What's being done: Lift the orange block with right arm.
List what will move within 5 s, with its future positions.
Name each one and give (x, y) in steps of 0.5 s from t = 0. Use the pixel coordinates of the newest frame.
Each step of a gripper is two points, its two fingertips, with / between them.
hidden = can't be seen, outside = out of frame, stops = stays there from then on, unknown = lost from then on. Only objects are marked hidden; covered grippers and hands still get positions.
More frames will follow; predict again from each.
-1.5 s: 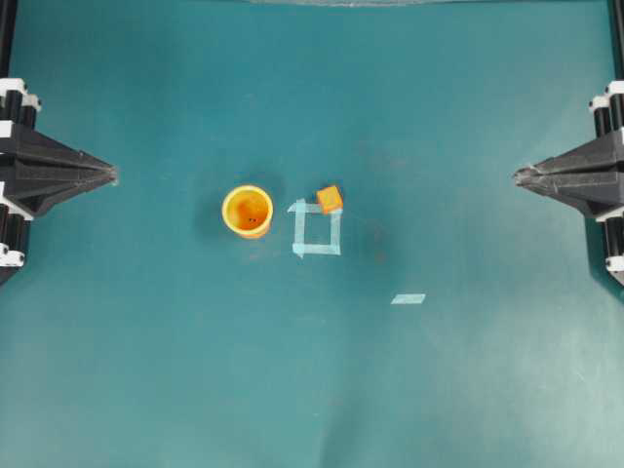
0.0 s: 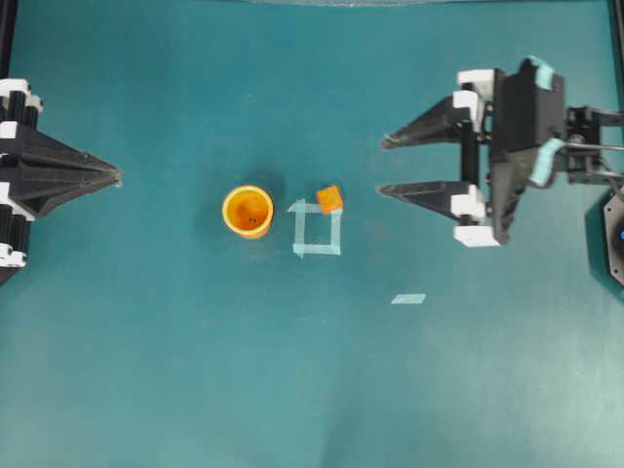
right gripper: (382, 144)/(378, 190) (359, 148)/(358, 194) (335, 151)/(338, 197) (328, 161)/(333, 205) (325, 173)/(333, 215) (323, 179)/(332, 219) (324, 183)/(331, 216) (323, 187)/(329, 213) (327, 188)/(333, 213) stops

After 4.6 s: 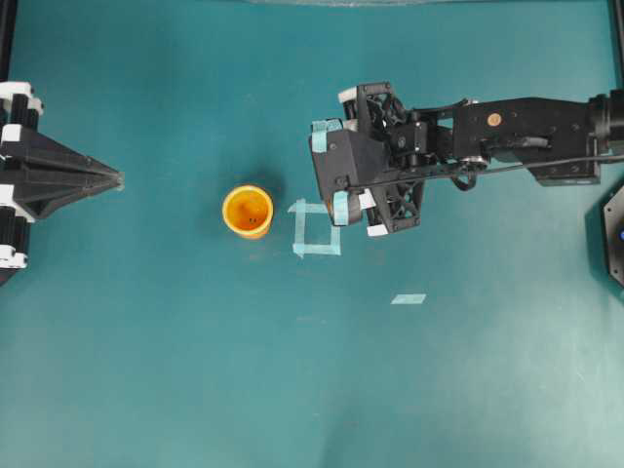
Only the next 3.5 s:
orange block: (338, 202) hidden (329, 193) (332, 191) (333, 187) (328, 179) (324, 173) (324, 173)
right gripper: (332, 188)/(338, 214) (328, 183)/(333, 209) (324, 180)/(330, 206) (328, 178)/(332, 204) (329, 173)/(333, 200) (324, 165)/(328, 192) (321, 159)/(324, 185) (321, 159)/(324, 185)

